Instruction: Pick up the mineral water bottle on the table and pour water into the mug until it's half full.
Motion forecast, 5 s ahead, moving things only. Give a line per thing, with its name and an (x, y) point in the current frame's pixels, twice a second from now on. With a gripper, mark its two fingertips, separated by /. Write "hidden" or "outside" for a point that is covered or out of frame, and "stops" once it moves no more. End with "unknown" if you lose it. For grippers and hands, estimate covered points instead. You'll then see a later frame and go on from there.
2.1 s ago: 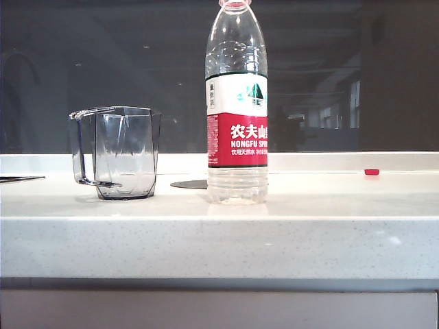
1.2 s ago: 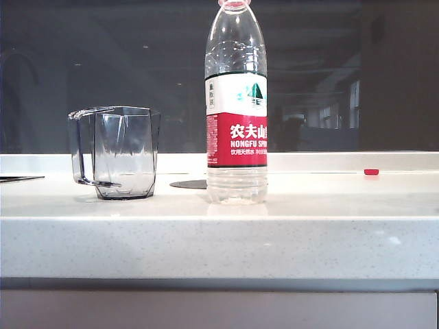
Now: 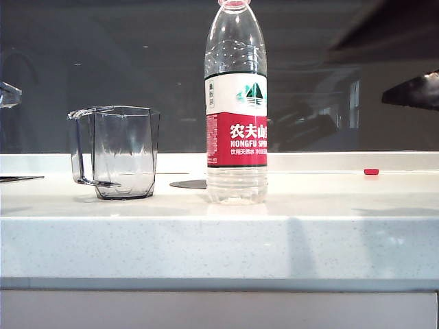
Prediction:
clear mineral water bottle with red label: (236, 101) (236, 101) (236, 101) (236, 101) (237, 101) (238, 101) (227, 99) (212, 99) (223, 103) (231, 107) (232, 105)
robot's left gripper: (15, 96)/(15, 96) (15, 96)/(15, 96) (15, 96)/(15, 96) (15, 96)/(15, 96) (15, 96)/(15, 96) (15, 96)/(15, 96) (14, 96)/(14, 96) (3, 100)/(3, 100) stops
robot's right gripper: (338, 45)/(394, 87) (249, 90)/(320, 105) (226, 118)/(292, 132) (207, 130)/(268, 140) (204, 128)/(261, 138) (214, 129)/(251, 135) (225, 126)/(258, 117) (223, 130)/(244, 105) (241, 130)/(255, 101) (250, 131)/(259, 99) (253, 128)/(260, 96)

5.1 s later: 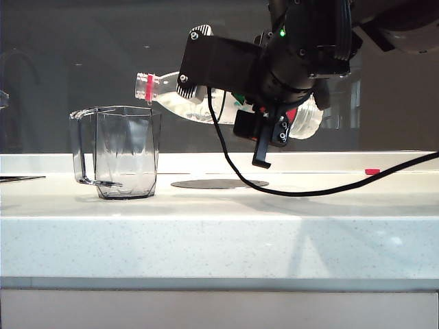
clear mineral water bottle with red label: (232, 104) (237, 104) (240, 104) (238, 102) (236, 100) (236, 100) (236, 98) (236, 96) (236, 96) (236, 93) (237, 87)
robot's right gripper: (252, 125)/(260, 93) (261, 124)/(266, 92) (261, 123)/(265, 91) (258, 116)/(260, 84) (258, 116)/(260, 84) (258, 116)/(260, 83) (258, 115)/(260, 82) (258, 112)/(261, 79) (258, 111)/(260, 81) (259, 107)/(261, 77) (259, 103)/(262, 73)

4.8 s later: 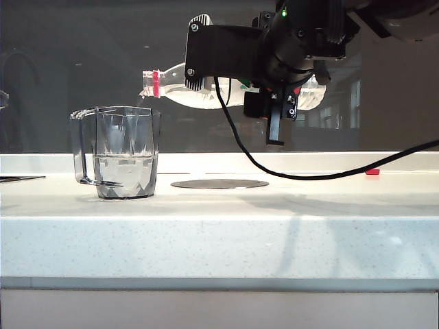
clear mineral water bottle with red label: (237, 87) (237, 87) (239, 88) (239, 88) (238, 86) (248, 61) (276, 25) (276, 39) (270, 87) (265, 108) (241, 105)
robot's right gripper: (259, 103)/(262, 73) (259, 103)/(262, 73) (261, 103)/(263, 73) (261, 103)/(263, 73) (259, 103)/(263, 73) (252, 84)/(269, 57) (282, 33)/(305, 22) (260, 54)/(283, 54) (259, 118)/(281, 120) (246, 133)/(275, 138) (215, 140)/(266, 147)

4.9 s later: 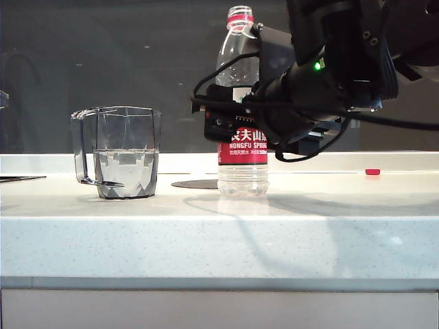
clear mineral water bottle with red label: (242, 106) (235, 105) stops
robot's left gripper: (3, 100)/(3, 100) (2, 100)/(2, 100) outside outside outside stops
robot's right gripper: (217, 137)/(263, 144) (199, 140)/(257, 147) (213, 111)/(272, 120) (205, 85)/(270, 98) (216, 43)/(287, 62) outside outside outside outside outside outside

